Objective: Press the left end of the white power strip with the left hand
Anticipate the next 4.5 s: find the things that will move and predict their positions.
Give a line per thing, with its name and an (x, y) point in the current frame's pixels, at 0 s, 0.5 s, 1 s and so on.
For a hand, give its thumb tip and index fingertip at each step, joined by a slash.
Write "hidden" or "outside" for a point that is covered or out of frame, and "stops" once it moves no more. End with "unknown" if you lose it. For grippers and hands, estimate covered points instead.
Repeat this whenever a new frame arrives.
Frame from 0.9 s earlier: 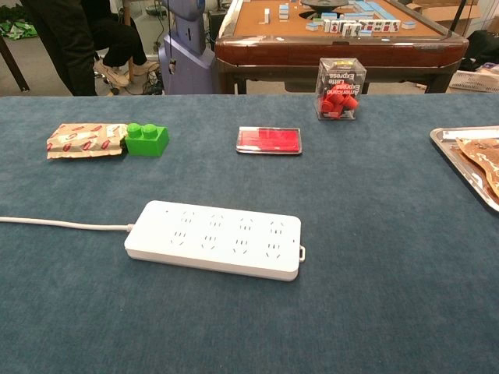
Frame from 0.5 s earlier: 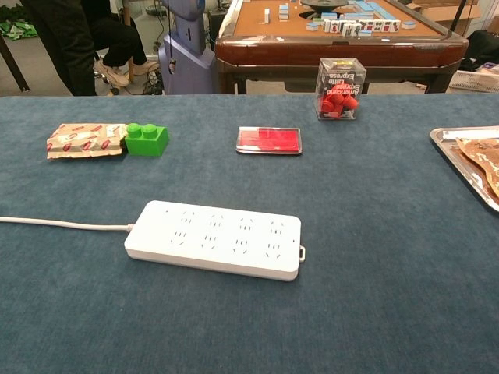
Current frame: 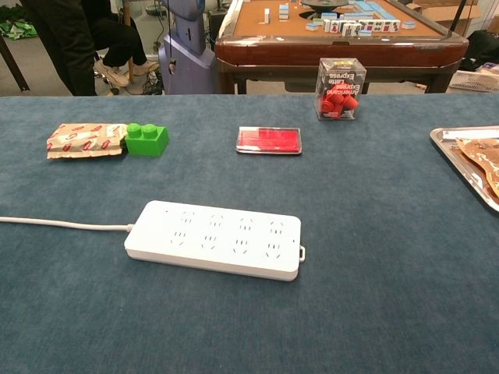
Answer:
five-fingered robot hand: outside (80, 161)/(124, 150) (114, 193)/(156, 182) (121, 214)/(161, 204) (118, 225)/(155, 214) (121, 229)/(157, 219) (124, 232)/(158, 224) (119, 226)/(154, 217) (67, 189)/(101, 173) (0, 148)/(31, 127)

